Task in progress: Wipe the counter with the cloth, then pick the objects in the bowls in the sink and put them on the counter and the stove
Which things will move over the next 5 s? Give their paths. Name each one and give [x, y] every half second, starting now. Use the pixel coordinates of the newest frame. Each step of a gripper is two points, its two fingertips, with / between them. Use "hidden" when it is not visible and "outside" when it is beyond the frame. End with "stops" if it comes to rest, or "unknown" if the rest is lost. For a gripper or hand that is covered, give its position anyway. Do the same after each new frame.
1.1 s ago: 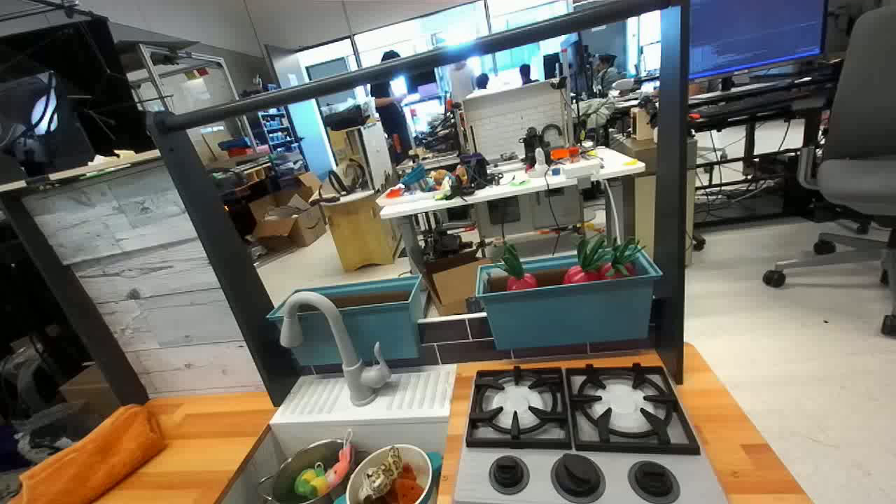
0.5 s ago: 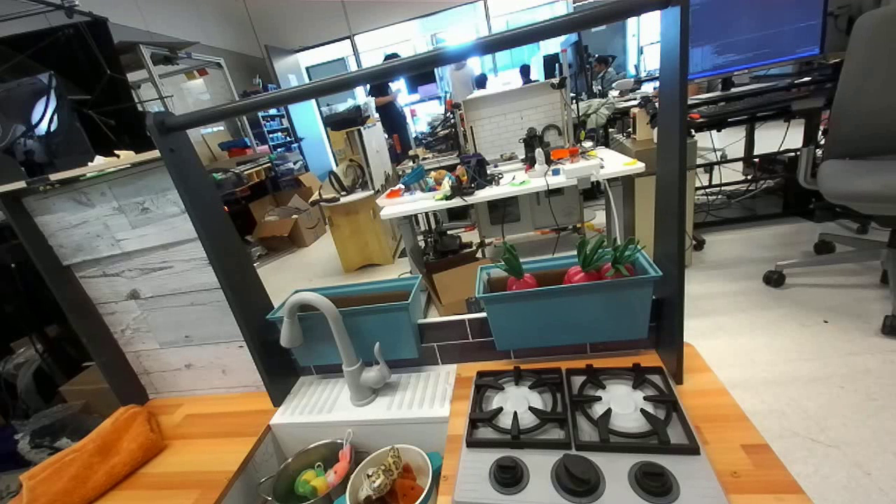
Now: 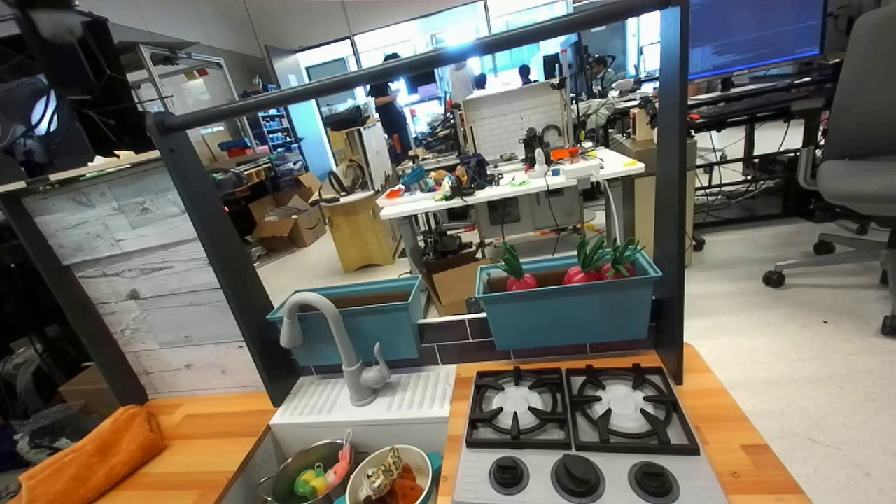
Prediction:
gripper: [72, 88]/outside [85, 102]/outside [74, 167]/outside [77, 304]/[18, 309] [139, 363]/[99, 369] [131, 378]/[97, 376] [96, 420]/[75, 409] [107, 441]/[93, 429] [122, 428]/[94, 431] [132, 402]/[93, 412] [123, 432]/[84, 436]

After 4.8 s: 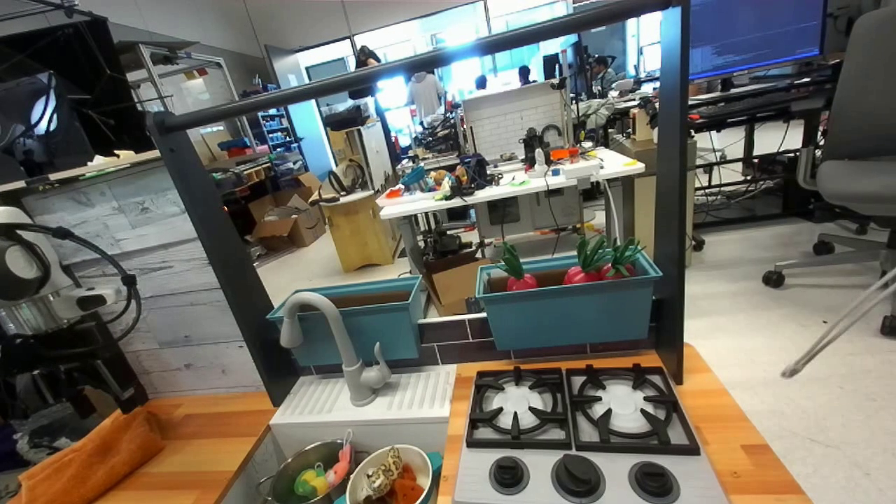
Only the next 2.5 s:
orange cloth: [94, 461] [96, 460] [130, 454] [190, 439] [104, 457] [170, 444]
gripper: [130, 410]/[92, 414] [118, 460]/[80, 464] [161, 463]/[134, 460] [227, 456]/[210, 441] [112, 494]/[89, 480] [173, 474]/[162, 454]

